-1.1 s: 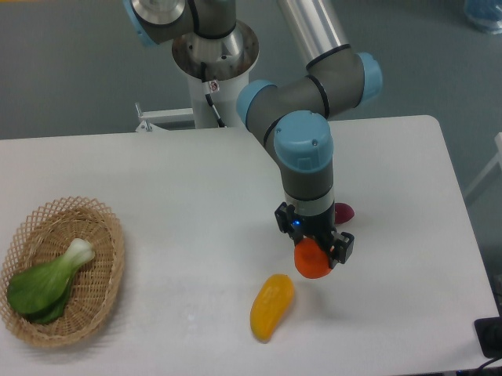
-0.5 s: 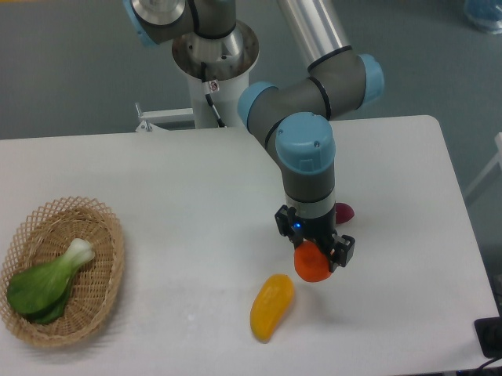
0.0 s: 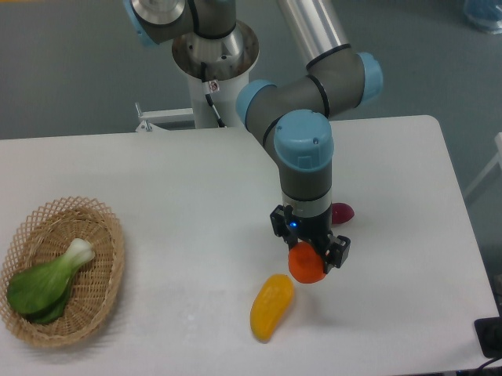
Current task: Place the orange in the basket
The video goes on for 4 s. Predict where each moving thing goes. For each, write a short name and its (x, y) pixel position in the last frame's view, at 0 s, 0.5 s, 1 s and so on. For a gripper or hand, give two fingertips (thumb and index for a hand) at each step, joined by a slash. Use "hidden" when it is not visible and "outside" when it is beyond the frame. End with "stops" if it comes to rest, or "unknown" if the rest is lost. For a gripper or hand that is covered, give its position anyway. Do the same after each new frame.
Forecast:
orange: (307, 263) (262, 270) (158, 284) (73, 306) (76, 306) (79, 306) (79, 306) (79, 304) (107, 295)
wicker basket: (63, 271) (63, 271) (63, 271) (63, 271) (63, 271) (63, 271) (63, 271) (63, 271) (89, 264)
green bok choy: (47, 283) (47, 283) (47, 283) (47, 283) (47, 283) (47, 283) (47, 283) (47, 283) (73, 275)
human hand: outside outside outside outside outside outside outside (60, 359)/(31, 335) (87, 342)/(66, 329)
gripper: (323, 269)/(295, 253) (280, 274)/(252, 259) (188, 286)/(162, 270) (95, 312)/(70, 294) (81, 304)/(57, 286) (86, 302)/(58, 280) (94, 296)/(61, 272) (210, 290)/(169, 273) (310, 274)/(267, 256)

